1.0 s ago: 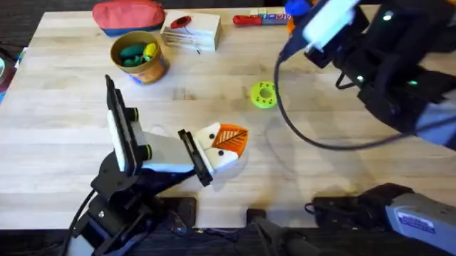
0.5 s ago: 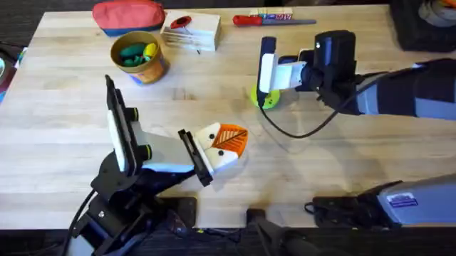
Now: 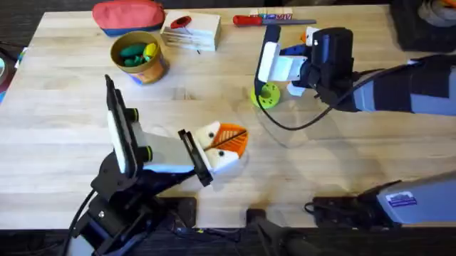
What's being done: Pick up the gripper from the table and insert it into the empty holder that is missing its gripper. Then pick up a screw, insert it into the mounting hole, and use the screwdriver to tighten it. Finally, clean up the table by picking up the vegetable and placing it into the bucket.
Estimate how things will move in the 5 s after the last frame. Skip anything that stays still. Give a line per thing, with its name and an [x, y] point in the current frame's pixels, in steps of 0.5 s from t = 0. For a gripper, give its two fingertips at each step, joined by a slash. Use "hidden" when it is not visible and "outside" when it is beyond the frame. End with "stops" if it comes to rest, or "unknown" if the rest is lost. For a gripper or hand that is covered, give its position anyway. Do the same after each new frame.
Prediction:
green toy vegetable: hidden hidden hidden [128, 142] [128, 142] [128, 142] [128, 142] [128, 142] [130, 140] [119, 108] [98, 56]
left gripper: [246, 129]/[248, 132] [225, 110]/[252, 141] [176, 97]/[216, 104] [134, 105]/[186, 87] [95, 137]/[138, 103] [101, 142]/[132, 115] [115, 153]/[140, 129] [119, 152]/[141, 127] [126, 146]/[139, 132] [115, 111]/[122, 103] [92, 60]/[99, 50]
right gripper: [289, 76]/[301, 38] [288, 60]/[324, 19] [282, 52]/[315, 15] [274, 57]/[306, 20] stops

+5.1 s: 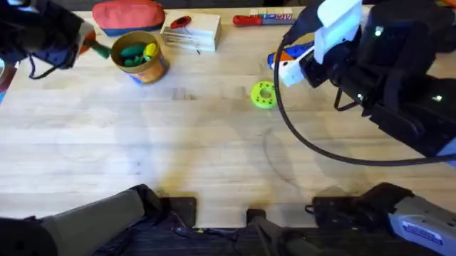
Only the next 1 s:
green toy vegetable: [93, 46] [124, 46] [128, 54]
left gripper: [87, 50]/[94, 40] [116, 47]/[123, 39] [116, 56]/[138, 29]

